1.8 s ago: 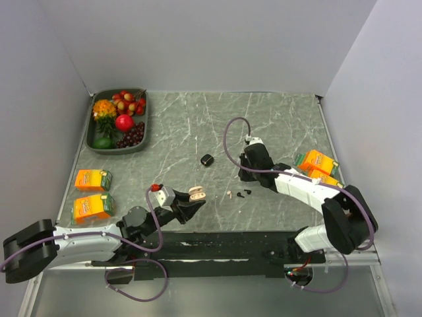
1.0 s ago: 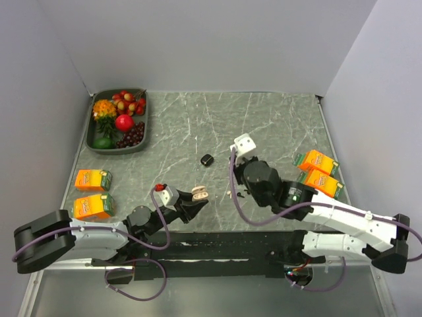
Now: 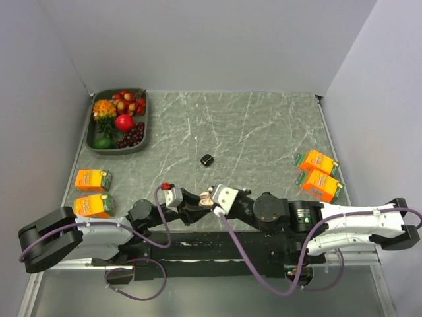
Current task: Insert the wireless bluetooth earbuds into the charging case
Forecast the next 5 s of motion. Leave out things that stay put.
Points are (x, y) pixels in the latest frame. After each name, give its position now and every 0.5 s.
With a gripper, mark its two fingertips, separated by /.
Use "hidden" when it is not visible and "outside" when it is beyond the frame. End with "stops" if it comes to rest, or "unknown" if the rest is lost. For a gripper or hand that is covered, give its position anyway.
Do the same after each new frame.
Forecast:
beige charging case: (206, 199) hidden hidden hidden hidden hidden hidden (200, 187) (194, 185) stops
robot's left gripper: (213, 201)/(215, 208) (214, 196)/(216, 202) (213, 194)/(215, 200) (213, 194)/(215, 200) (213, 195)/(215, 201) (214, 194)/(216, 200) (214, 194)/(216, 200) (210, 190)/(213, 195) (200, 187)/(203, 191) stops
robot's right gripper: (210, 189)/(211, 187) (200, 188)/(201, 185) (204, 190)/(205, 187) (203, 191)/(204, 189) (204, 187)/(206, 185) (205, 183)/(206, 181) (206, 183)/(206, 183) (222, 168)/(223, 167) (224, 182)/(231, 178) (221, 189)/(231, 185) (223, 190)/(232, 187)

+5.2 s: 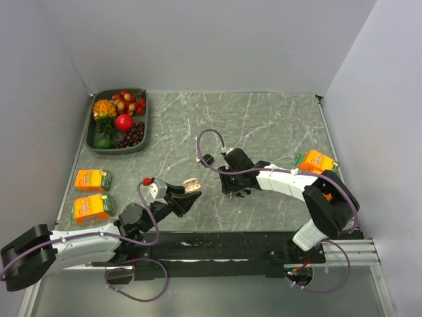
beige earbud: (229, 193) (229, 193) (229, 193) (231, 194) (231, 191) (231, 190) (231, 191) (232, 192) (233, 192) hidden (227, 173)
robot's right gripper: (223, 190)/(231, 188) (225, 191)/(232, 189) (227, 191)/(230, 190) (229, 189)/(231, 189) (227, 185)/(233, 184) (225, 185)/(234, 183) (226, 187)/(233, 185) (227, 189)/(232, 187) (229, 188)/(232, 187) (237, 164)/(240, 163) (227, 170)/(230, 167)

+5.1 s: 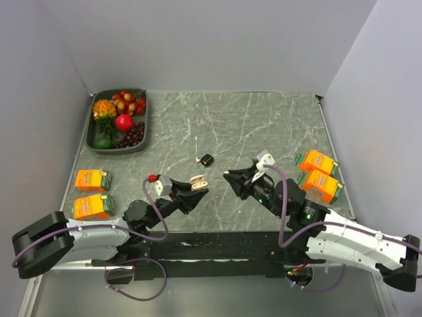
beige charging case: (198, 182) (203, 191) (207, 199) (207, 197) stops
beige earbud: (227, 173) (221, 179) (216, 184) (213, 189) stops
robot's left gripper: (205, 185)/(208, 189) (211, 193)/(214, 198) (211, 201)/(214, 206) stops
robot's right gripper: (225, 173)/(228, 170) (217, 178)/(219, 175) (214, 185)/(216, 181) (211, 190)/(213, 187) stops

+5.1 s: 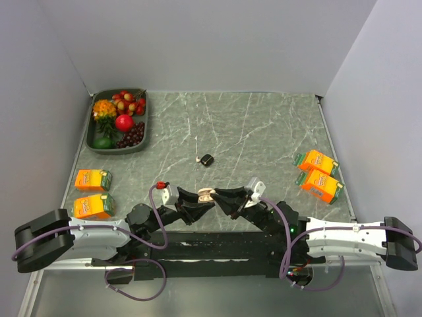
beige charging case: (206, 195) (206, 195) (206, 195) (206, 195) (206, 195) (205, 195) (206, 197) (210, 195) (210, 187) stops
beige earbud: (213, 192) (212, 191) (212, 191) (211, 191) (211, 191) (211, 191) (214, 191) (217, 188) (217, 184) stops
robot's left gripper: (212, 198)/(215, 203) (212, 197)/(214, 203) (212, 197)/(214, 203) (212, 197)/(214, 203) (212, 198)/(215, 203) (211, 197)/(214, 203) (213, 199)/(215, 206) (214, 196)/(217, 202) (216, 186)/(218, 192) stops
robot's right gripper: (211, 193)/(213, 190) (210, 194)/(213, 191) (210, 192)/(213, 189) (210, 191)/(213, 188) (209, 192)/(211, 189) (209, 193)/(212, 190) (211, 194)/(213, 190) (215, 189)/(218, 185) (215, 187)/(218, 183) (211, 185)/(213, 181) (213, 182)/(216, 179)

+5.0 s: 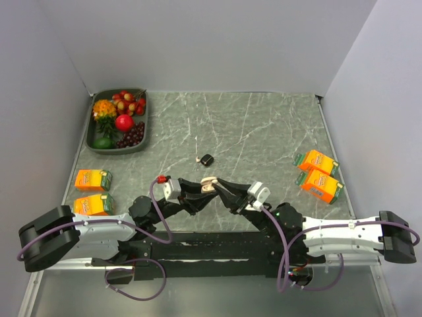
beige charging case: (209, 184) (209, 185) (210, 186) (210, 187) (210, 188) (211, 190) stops
beige earbud: (215, 182) (216, 183) (216, 183) (217, 184) (217, 185) (218, 187) (219, 191) stops
robot's left gripper: (216, 186)/(219, 192) (216, 187)/(219, 193) (216, 187)/(219, 193) (216, 189)/(219, 195) (217, 189)/(219, 195) (217, 190)/(219, 197) (218, 196)/(220, 203) (218, 199)/(219, 206) (218, 198)/(219, 204) stops
robot's right gripper: (213, 182)/(216, 179) (213, 184)/(216, 181) (214, 184)/(217, 180) (213, 185)/(216, 182) (215, 186)/(217, 183) (215, 187)/(218, 184) (216, 191)/(219, 188) (219, 192)/(222, 189) (218, 194)/(221, 191) stops

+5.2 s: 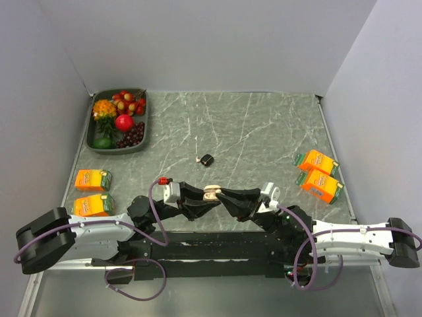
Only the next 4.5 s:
robot's right gripper: (216, 193)/(218, 189) (217, 192)/(220, 188) (218, 191)/(220, 188) (217, 192)/(219, 189) (217, 192)/(219, 189) (217, 192)/(217, 192) (216, 194)/(221, 187) (217, 194)/(223, 185) (210, 183)/(218, 173) (212, 183)/(220, 175)

